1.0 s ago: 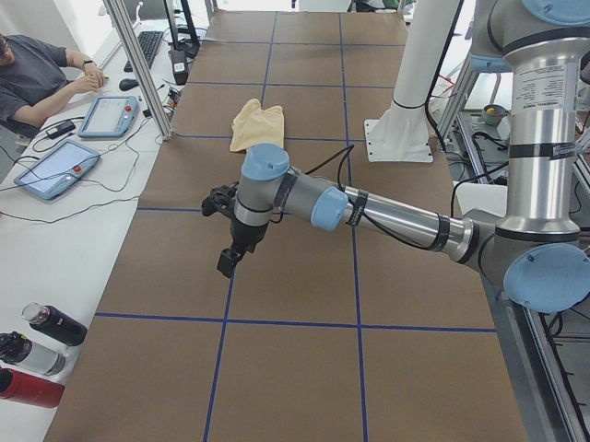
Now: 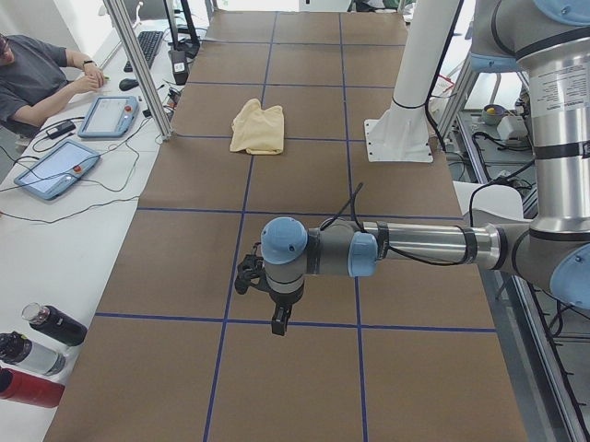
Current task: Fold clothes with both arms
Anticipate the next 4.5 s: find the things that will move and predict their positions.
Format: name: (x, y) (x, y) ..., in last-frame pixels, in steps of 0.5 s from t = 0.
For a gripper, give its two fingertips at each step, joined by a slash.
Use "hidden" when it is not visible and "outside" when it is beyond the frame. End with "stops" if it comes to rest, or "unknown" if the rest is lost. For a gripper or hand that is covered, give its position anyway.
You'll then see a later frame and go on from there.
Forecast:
robot's left gripper: (282, 328)/(292, 295) (279, 318)/(288, 286) stops

